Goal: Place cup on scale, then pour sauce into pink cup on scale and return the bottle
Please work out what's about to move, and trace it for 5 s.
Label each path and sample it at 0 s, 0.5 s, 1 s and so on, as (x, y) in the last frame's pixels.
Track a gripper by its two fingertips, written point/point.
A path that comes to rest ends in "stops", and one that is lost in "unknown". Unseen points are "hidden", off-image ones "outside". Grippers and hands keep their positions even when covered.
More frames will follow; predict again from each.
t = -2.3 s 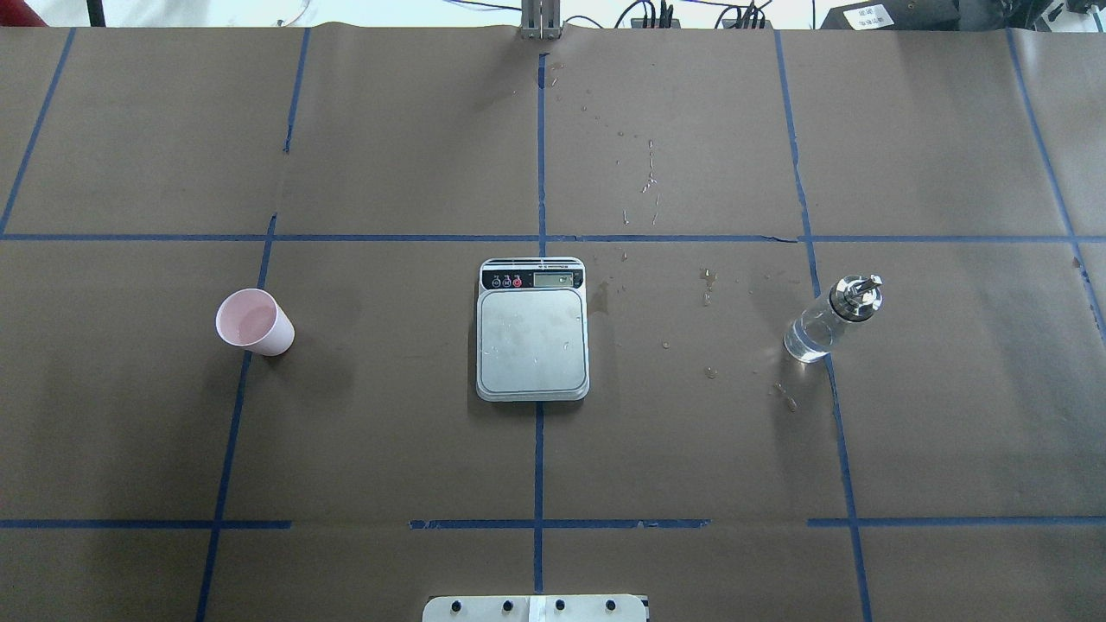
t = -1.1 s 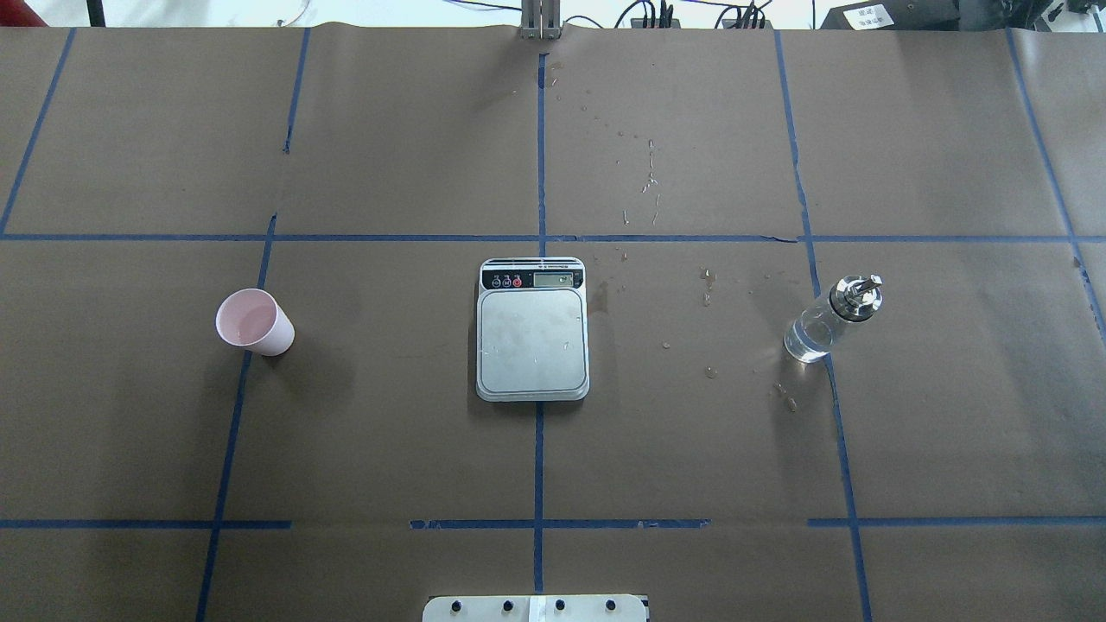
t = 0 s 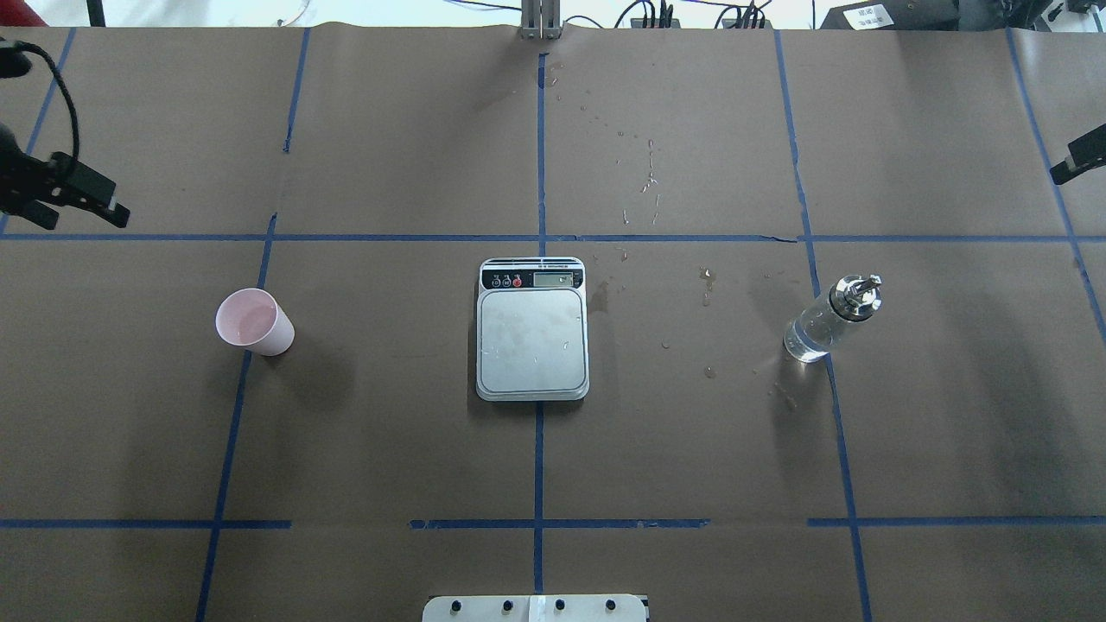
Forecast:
pink cup: (254, 321) (254, 321) (254, 321) (254, 321) (254, 321) (264, 314) (371, 266) (486, 277) (503, 294) (521, 311) (533, 321)
robot's left gripper: (55, 225)/(122, 223) (134, 273)/(198, 272) (180, 296)/(243, 296) (192, 312)/(252, 313) (207, 323)/(247, 324) (238, 321)/(240, 321) (339, 273)/(341, 272) (459, 289)/(461, 289) (496, 318)/(498, 318) (504, 326)/(506, 325) (506, 329)/(509, 328)

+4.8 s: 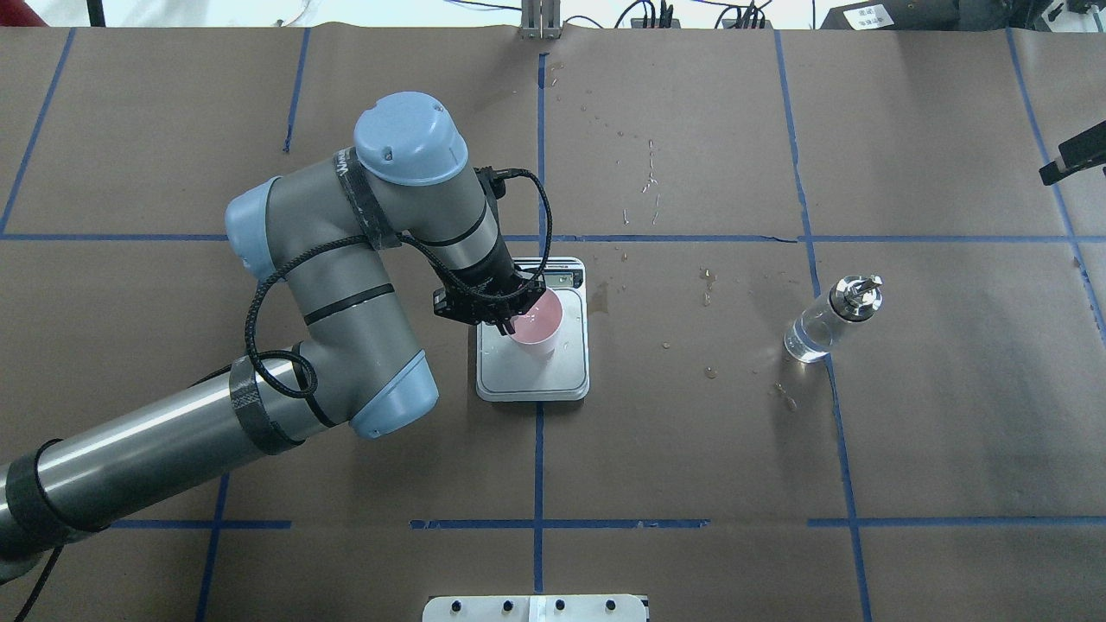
robot's left gripper: (506, 328)/(508, 328) (504, 330)/(514, 328) (489, 294)/(538, 282) (445, 245)/(508, 226) (400, 219)/(463, 199) (317, 181)/(379, 165) (268, 164)/(330, 154) stops
robot's right gripper: (1046, 179)/(1104, 177) (1046, 179)/(1104, 177) (1019, 175)/(1076, 175) (908, 214)/(974, 222) (820, 309)/(897, 311) (817, 337)/(891, 342) (809, 341)/(883, 346) (805, 342)/(871, 343) (802, 346)/(873, 346) (800, 353)/(871, 351) (805, 342)/(876, 340)

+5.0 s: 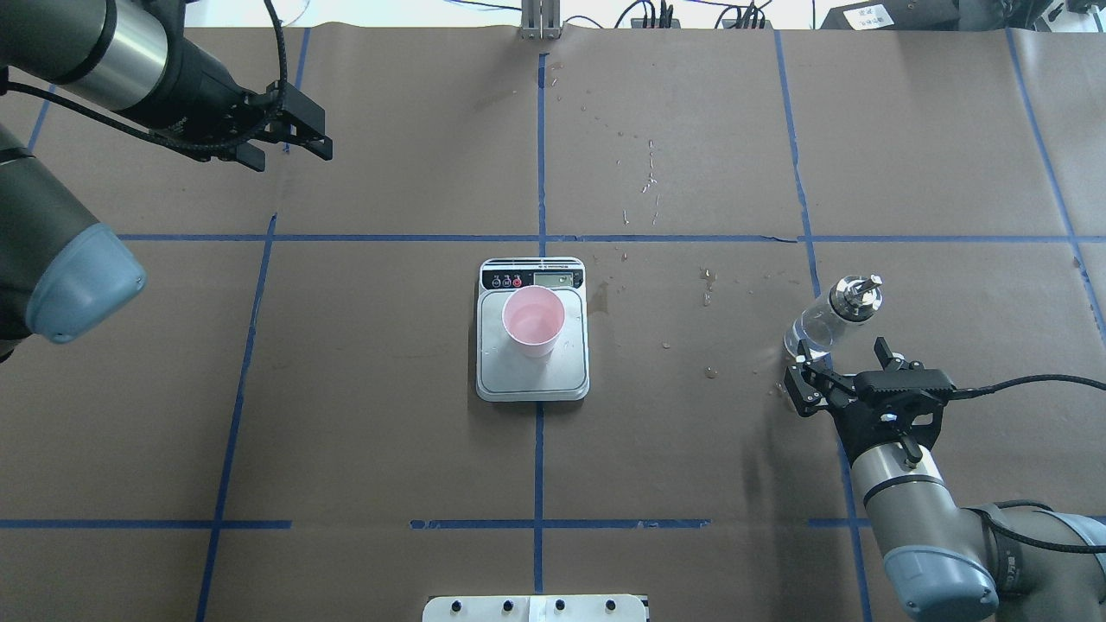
clear bottle with metal spout: (831, 320) (831, 320) (831, 320) (831, 320) (831, 320) (831, 318) (830, 315) (812, 298) (768, 281) (719, 263) (673, 247)
robot's left gripper: (266, 163)/(328, 152) (266, 162)/(328, 152) (265, 162)/(327, 151) (265, 162)/(327, 151) (265, 162)/(327, 151) (264, 162)/(327, 151) (264, 162)/(327, 151) (264, 161)/(327, 150) (252, 157)/(315, 146) (227, 166)/(289, 162) (216, 170)/(276, 170)
robot's right gripper: (805, 343)/(876, 341) (798, 336)/(867, 333) (789, 335)/(856, 329) (795, 327)/(863, 322) (796, 319)/(862, 314) (791, 318)/(855, 313) (796, 311)/(843, 307) (775, 296)/(822, 287) (710, 275)/(758, 262) (679, 253)/(723, 232) (675, 249)/(707, 221)

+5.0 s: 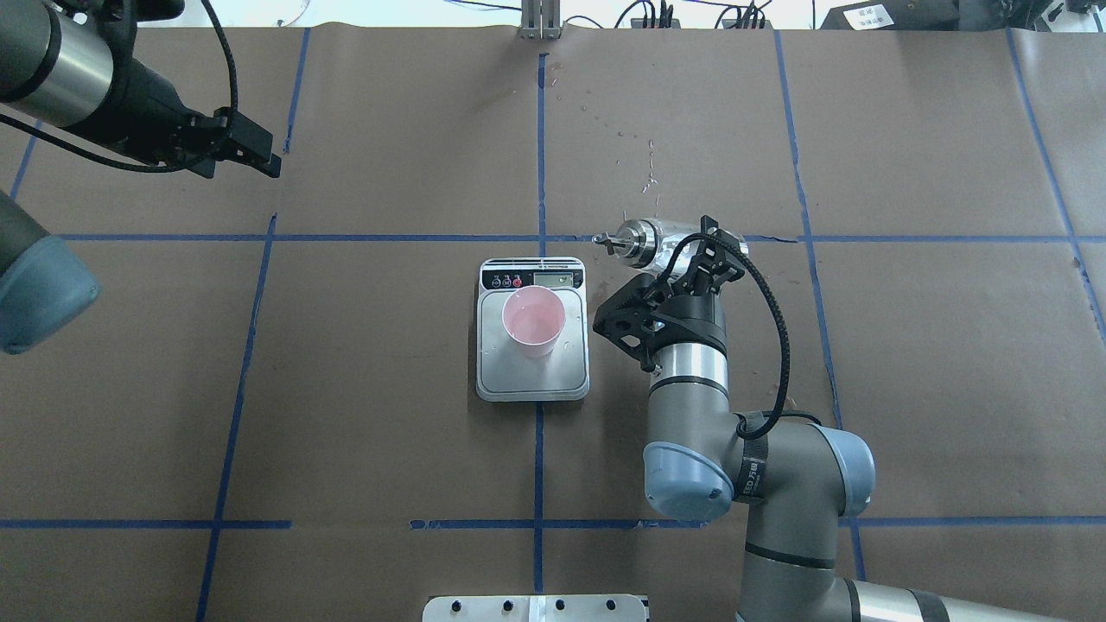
clear bottle with metal spout: (674, 247) (666, 252) (659, 257) (652, 260) (646, 255) (646, 247) (646, 244) (649, 241) (650, 239) (658, 238) (661, 243)
robot's right gripper: (675, 249)/(708, 221) (673, 253)/(692, 226) (669, 255)/(683, 228) (662, 253)/(670, 225) (659, 246)/(659, 218) (663, 236)/(656, 209) (665, 231)/(655, 205) (669, 229)/(655, 203) (671, 228)/(657, 202) (673, 226)/(668, 198) (670, 234)/(686, 206)

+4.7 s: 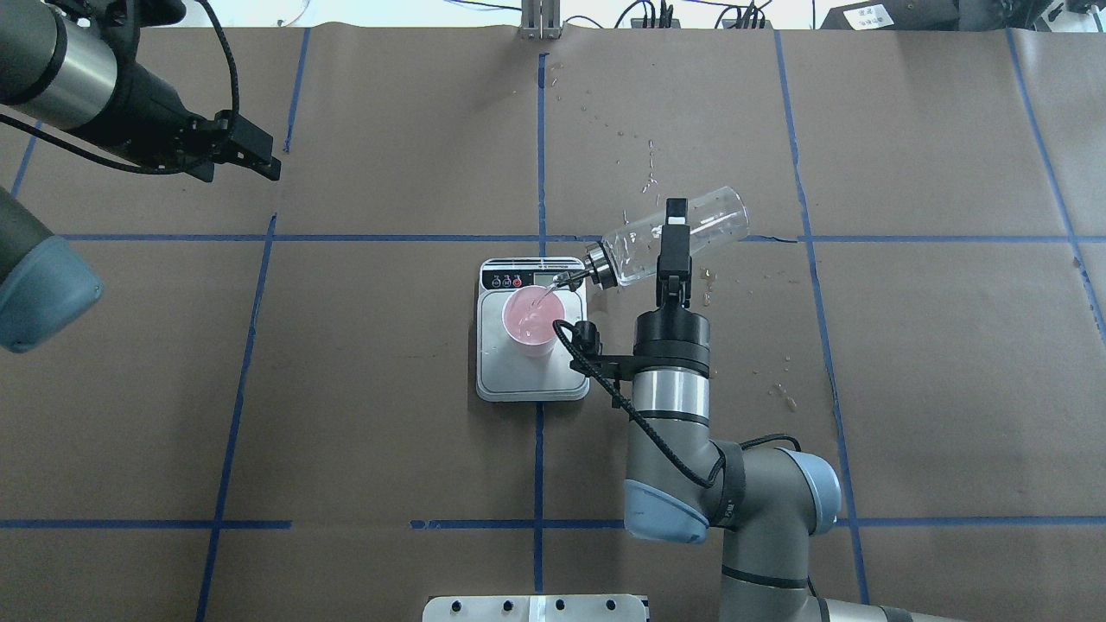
clear bottle with metal spout: (664, 238) (659, 246) (688, 255) (720, 264) (759, 273) (832, 285) (846, 293) (843, 300) (837, 306) (832, 312) (829, 318)
robot's right gripper: (677, 228)/(678, 200) (662, 237)/(686, 210) (640, 245)/(684, 223) (685, 257)/(735, 239) (726, 266)/(777, 261) (793, 273)/(840, 278) (808, 281)/(855, 287) (802, 289)/(848, 295) (798, 300)/(844, 305) (796, 309)/(841, 313) (795, 311)/(843, 315)

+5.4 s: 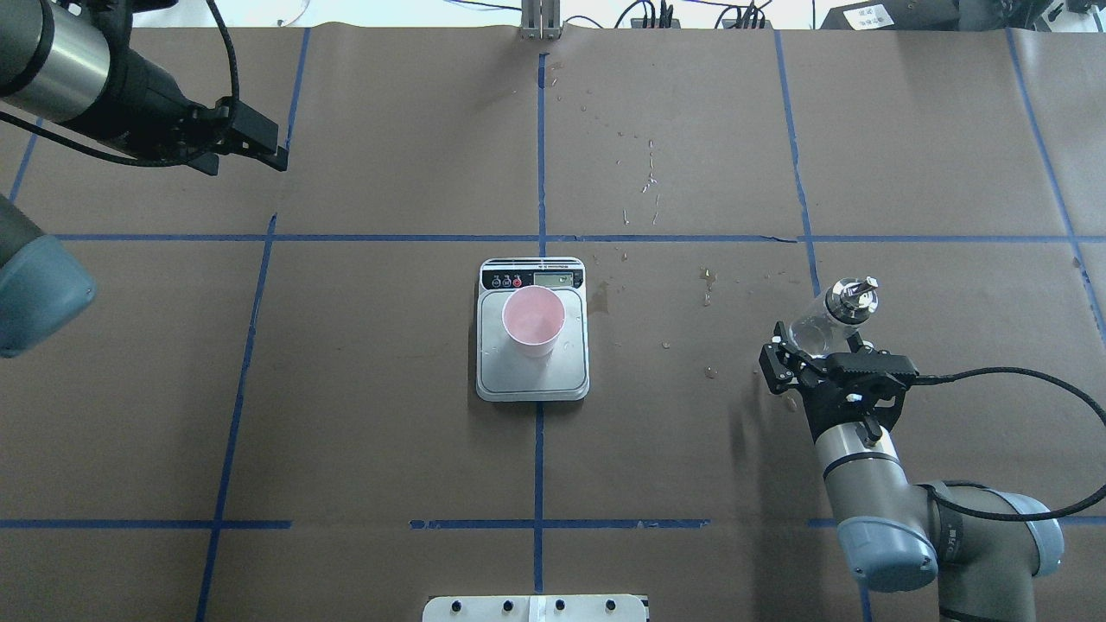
robot's left gripper: (219, 167)/(283, 163) (218, 168)/(281, 164) (215, 171)/(279, 167) (213, 171)/(276, 169) (179, 158)/(241, 165) (89, 146)/(150, 160) outside/(45, 132) outside outside outside outside
robot's right gripper: (782, 325)/(849, 329) (781, 352)/(849, 351) (817, 378)/(888, 373) (877, 390)/(949, 382) (907, 398)/(976, 385) (935, 363)/(1005, 348) (980, 298)/(1046, 291) (1059, 216)/outside outside outside outside

